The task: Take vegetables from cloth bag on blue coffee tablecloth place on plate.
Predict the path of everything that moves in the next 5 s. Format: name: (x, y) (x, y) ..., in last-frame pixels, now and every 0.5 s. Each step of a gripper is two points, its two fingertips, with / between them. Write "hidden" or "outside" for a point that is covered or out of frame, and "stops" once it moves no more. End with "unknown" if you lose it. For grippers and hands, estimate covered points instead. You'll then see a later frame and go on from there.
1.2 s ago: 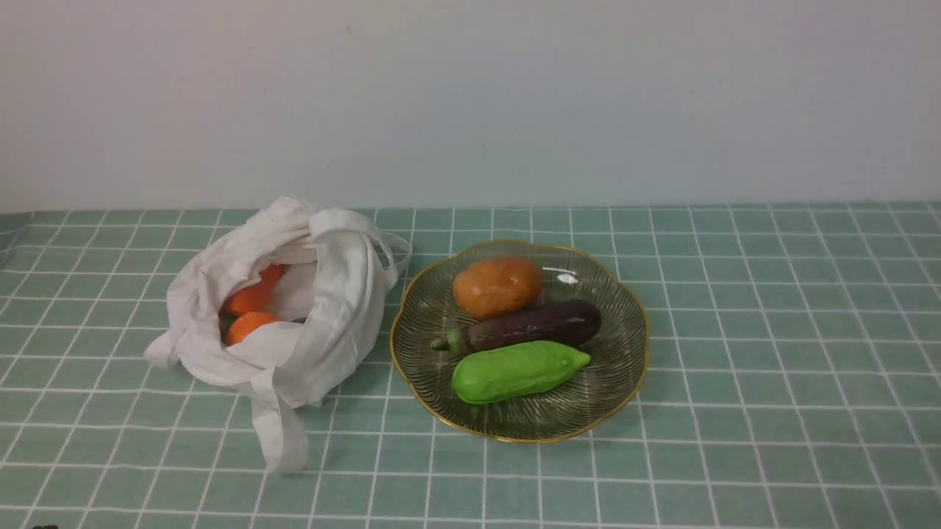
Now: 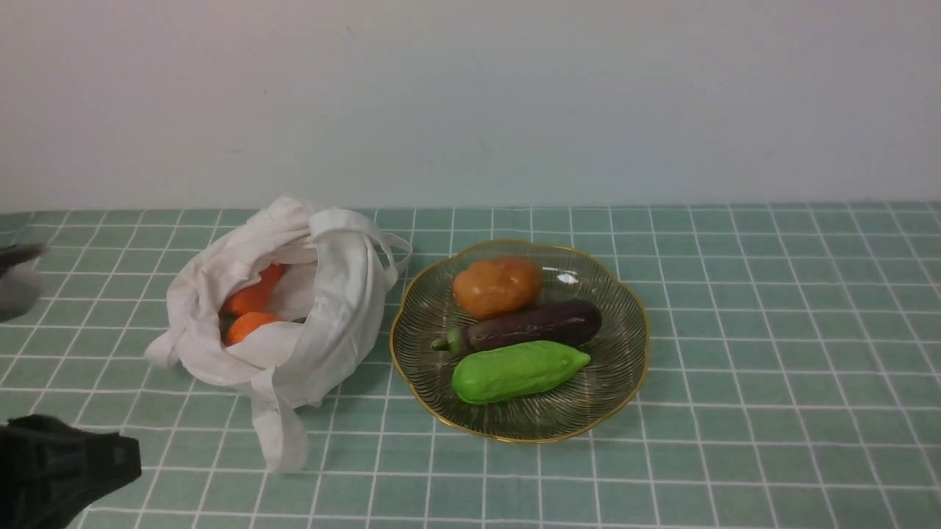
small orange pumpkin: (260, 338) (260, 338) (260, 338) (266, 337) (272, 336) (273, 333) (270, 327) (266, 322) (246, 218) (390, 251) (500, 304)
robot's left gripper: (125, 459)/(125, 459) (151, 308)/(174, 305) (189, 324)/(247, 321) (249, 334)/(307, 337) (256, 271)/(315, 273) (244, 329)/(303, 327) (246, 333)/(300, 332) (237, 307)/(293, 305) (190, 202)/(253, 205) (426, 230)/(482, 237) (485, 266)/(537, 274)

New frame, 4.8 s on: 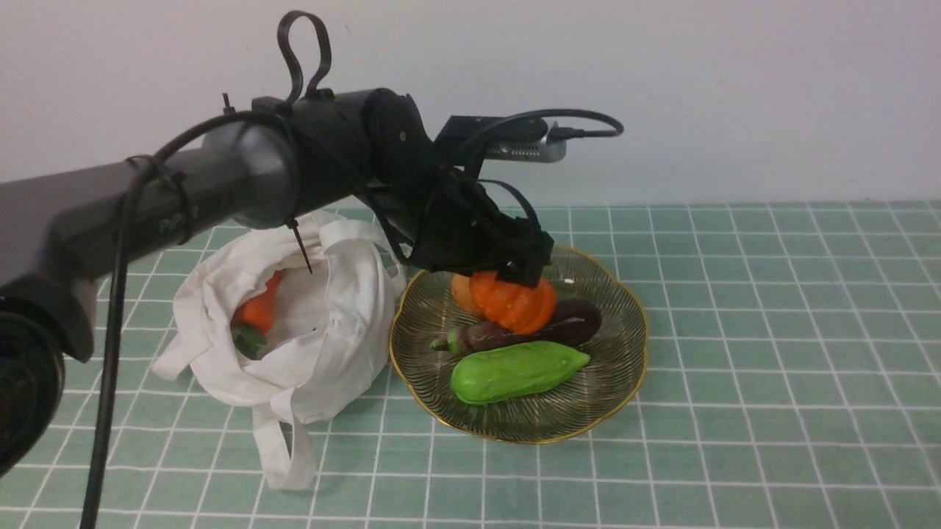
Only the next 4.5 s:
small orange pumpkin: (512, 300) (482, 312) (450, 332) stops
robot's left gripper: (480, 267)/(531, 276) (476, 242)/(540, 255) (343, 121)/(351, 124) (136, 308)/(136, 308) (177, 473)/(177, 473) outside outside outside stops

